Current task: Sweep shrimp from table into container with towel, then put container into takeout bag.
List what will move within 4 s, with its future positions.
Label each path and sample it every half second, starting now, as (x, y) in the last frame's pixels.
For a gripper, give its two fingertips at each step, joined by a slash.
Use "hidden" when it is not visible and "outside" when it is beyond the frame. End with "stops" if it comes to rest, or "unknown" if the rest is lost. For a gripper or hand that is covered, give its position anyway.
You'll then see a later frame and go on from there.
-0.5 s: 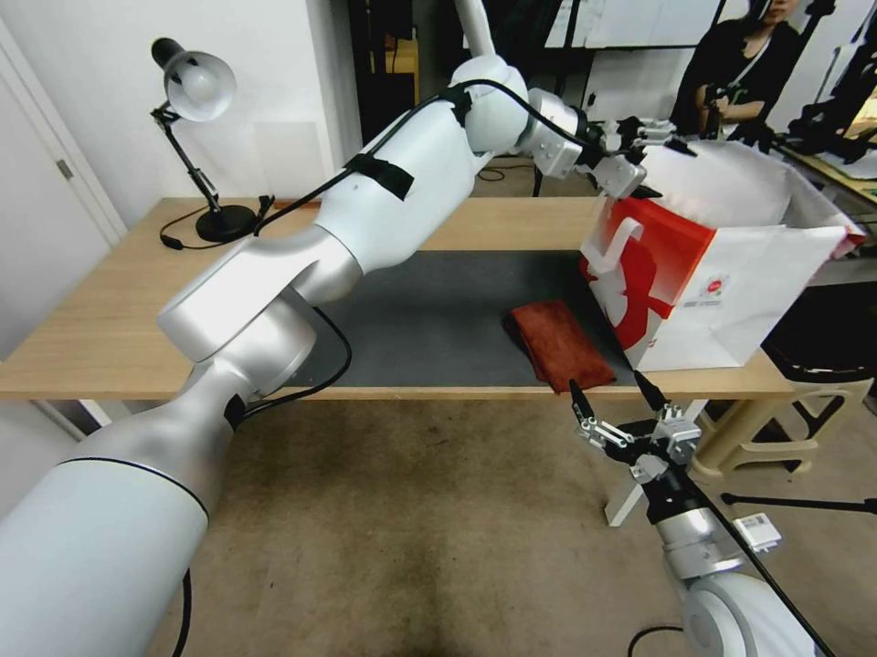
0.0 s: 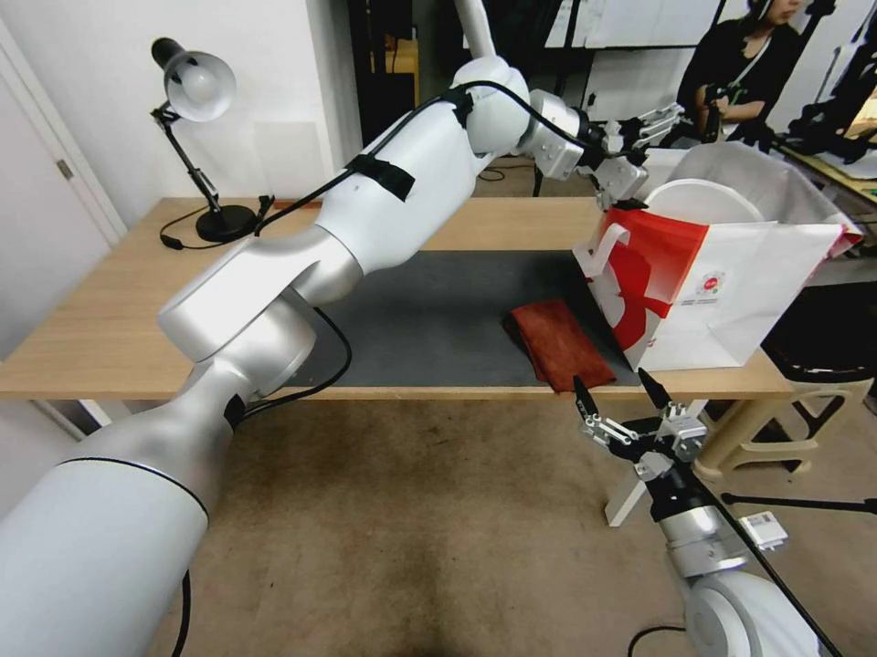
robot's left gripper: (701, 137)/(646, 204) (711, 37)/(690, 132) (542, 33)/(596, 82) (459, 85)/(519, 114) (304, 190)/(368, 206) (288, 294)/(352, 307) (284, 326)/(348, 338) stops
robot's right gripper: (641, 371)/(579, 379) (644, 368)/(581, 375) (641, 362)/(578, 369) (645, 354)/(582, 360) (654, 337)/(589, 340) (677, 340)/(608, 340) (675, 349)/(606, 349) stops

